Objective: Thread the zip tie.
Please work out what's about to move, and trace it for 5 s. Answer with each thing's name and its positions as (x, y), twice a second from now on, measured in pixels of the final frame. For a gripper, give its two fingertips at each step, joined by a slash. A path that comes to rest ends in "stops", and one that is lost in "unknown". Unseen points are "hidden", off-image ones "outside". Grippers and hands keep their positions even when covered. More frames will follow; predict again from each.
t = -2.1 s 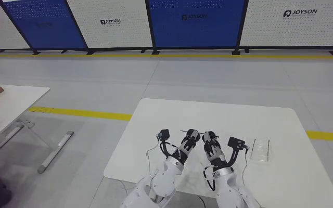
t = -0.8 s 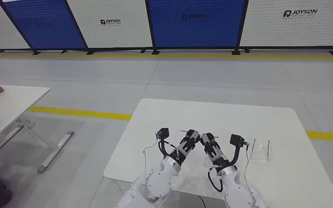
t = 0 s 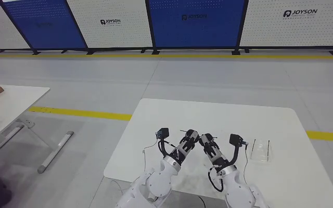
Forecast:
black zip tie: (199, 135) (199, 134) (199, 134) (199, 135) (200, 135) (200, 134) (201, 134) (201, 133) (199, 129) (197, 125) (199, 127)
robot's left gripper: (197, 130)/(197, 130) (196, 130)/(196, 130) (196, 130)/(196, 130) (198, 131)/(198, 131) (196, 131)/(199, 130) (188, 135)/(200, 129) (193, 130)/(198, 128) (196, 129)/(196, 128) (190, 122)/(190, 122) (190, 122)/(190, 122) (193, 124)/(193, 124)
robot's right gripper: (201, 135)/(202, 135) (200, 133)/(208, 137) (205, 134)/(206, 135) (204, 134)/(204, 134) (204, 135)/(204, 135) (206, 135)/(206, 135) (206, 134)/(206, 134) (206, 133)/(206, 133) (206, 133)/(218, 138) (208, 134)/(228, 138) (203, 137)/(223, 139)

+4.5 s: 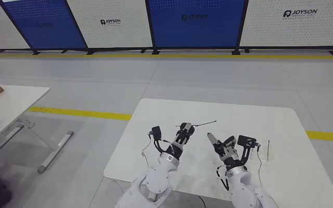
black zip tie: (197, 125) (199, 127) (201, 129) (203, 130) (204, 131) stops
robot's left gripper: (190, 122)/(190, 122) (193, 124)/(193, 124) (195, 125)/(195, 125) (196, 125)/(196, 125) (198, 127)/(198, 127) stops
robot's right gripper: (208, 134)/(228, 138) (203, 137)/(223, 139) (199, 135)/(217, 138) (200, 133)/(210, 134) (201, 133)/(208, 133) (201, 133)/(207, 133) (204, 134)/(204, 134) (203, 135)/(203, 135) (199, 135)/(207, 136) (201, 134)/(206, 134) (203, 133)/(203, 133)

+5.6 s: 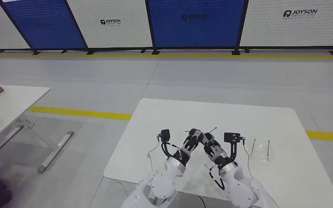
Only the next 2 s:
black zip tie: (202, 132) (200, 133) (198, 133) (187, 125) (181, 124)
robot's left gripper: (200, 129)/(200, 128) (201, 128)/(201, 127) (203, 128)/(203, 128) (187, 121)/(187, 121) (179, 121)/(179, 121)
robot's right gripper: (202, 135)/(202, 135) (201, 137)/(201, 137) (200, 138)/(201, 138) (224, 125)/(230, 130) (292, 125)/(278, 138)

